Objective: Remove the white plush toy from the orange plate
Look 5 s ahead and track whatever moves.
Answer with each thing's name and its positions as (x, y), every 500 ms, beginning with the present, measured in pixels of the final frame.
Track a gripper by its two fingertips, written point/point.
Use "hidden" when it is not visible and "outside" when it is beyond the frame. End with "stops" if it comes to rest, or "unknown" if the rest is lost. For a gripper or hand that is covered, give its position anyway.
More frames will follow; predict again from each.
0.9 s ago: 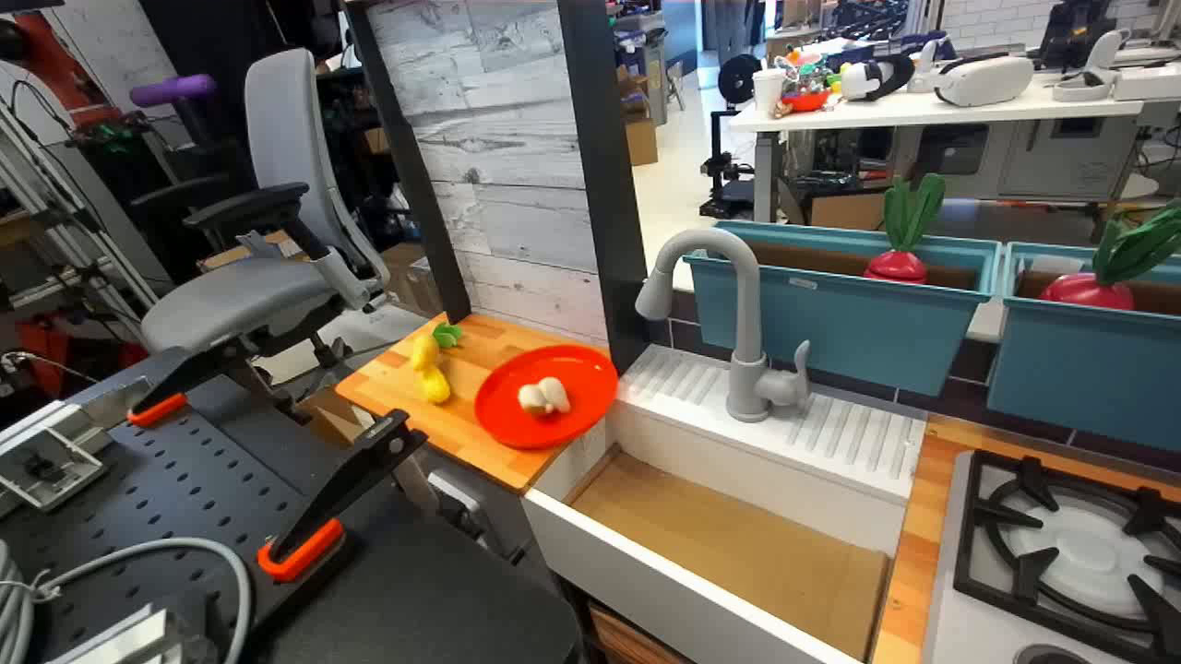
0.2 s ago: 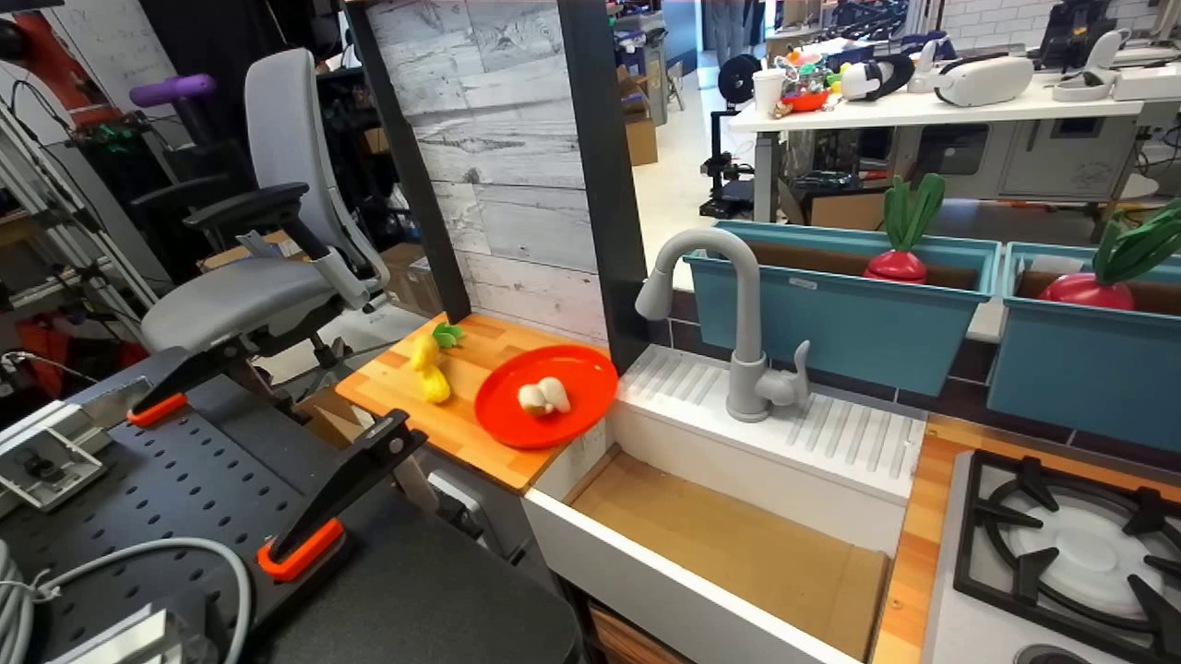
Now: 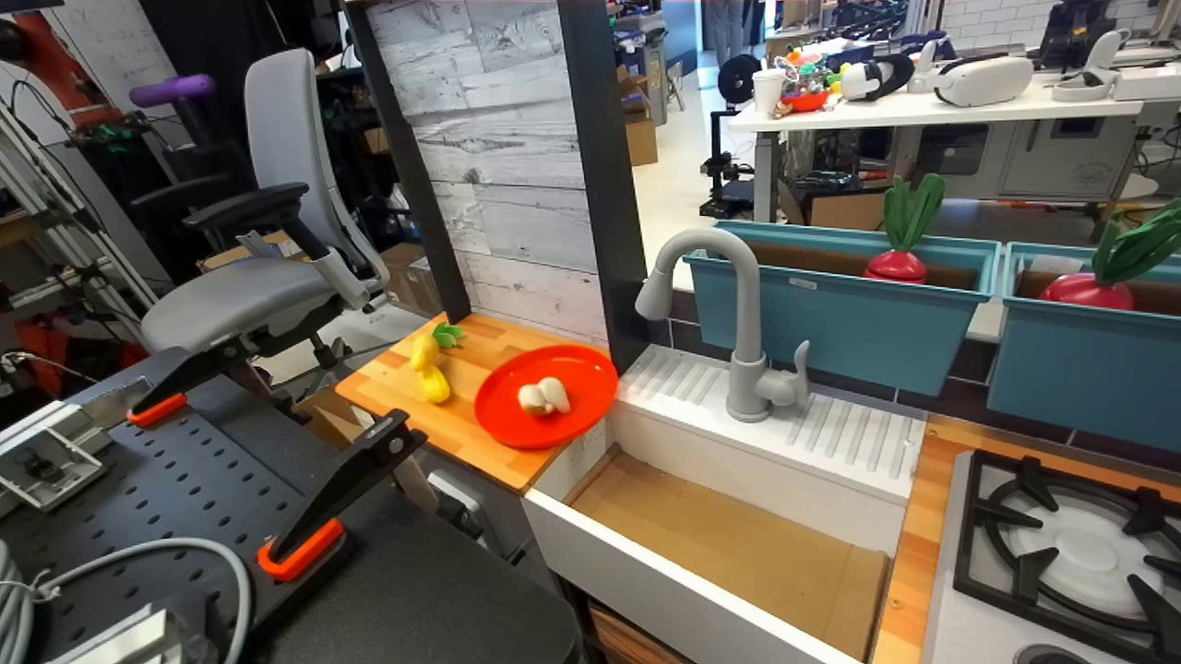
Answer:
gripper: outside (351, 1)/(278, 21) (455, 187)/(381, 184) (519, 279)/(451, 265) (558, 348)/(497, 327) (557, 402)/(501, 377) (546, 419)/(508, 400) (531, 414)/(525, 411) (536, 414)/(523, 408) (557, 411)/(514, 390) (584, 392)/(532, 367)

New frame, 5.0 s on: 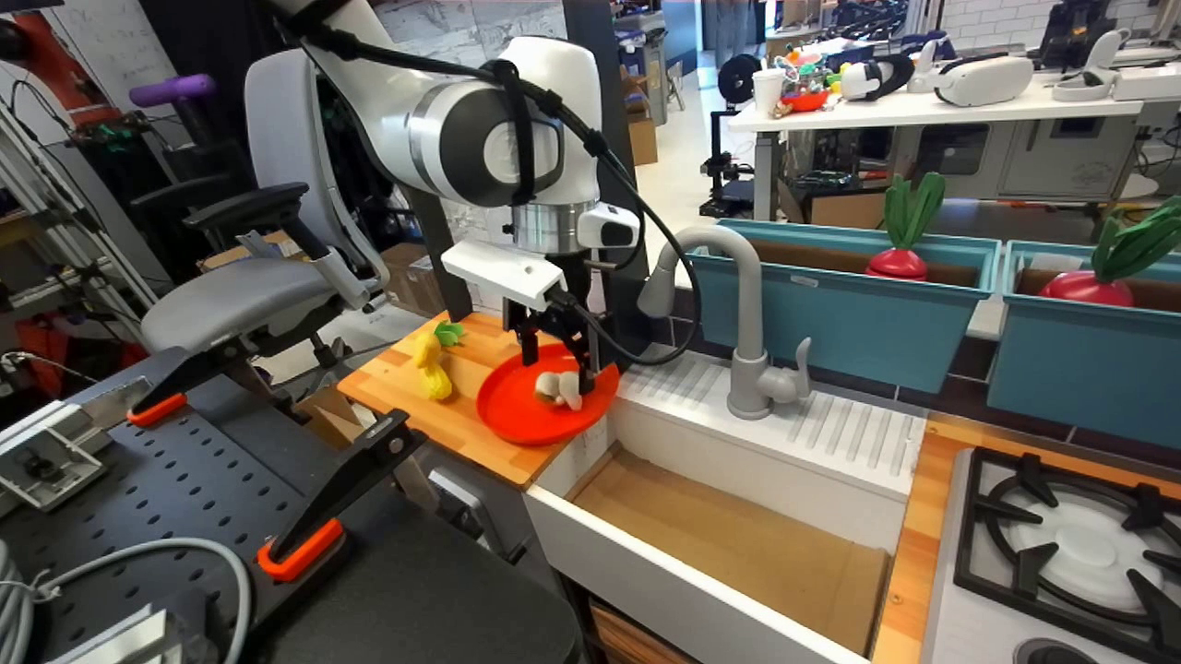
white plush toy: (559, 389) (565, 389) (571, 389) (573, 393) (568, 400) (528, 354) (493, 317) (479, 321) (471, 327) (480, 337) (490, 347)
gripper: (584, 392)/(532, 367) (580, 393)/(541, 374) (568, 390)/(559, 385) (565, 389)/(562, 387) (557, 401)/(554, 400) (531, 374)/(527, 373) (470, 298)/(467, 298) (462, 301)/(459, 301) (467, 325)/(464, 326) (469, 346)/(455, 347) (483, 345)/(435, 347)

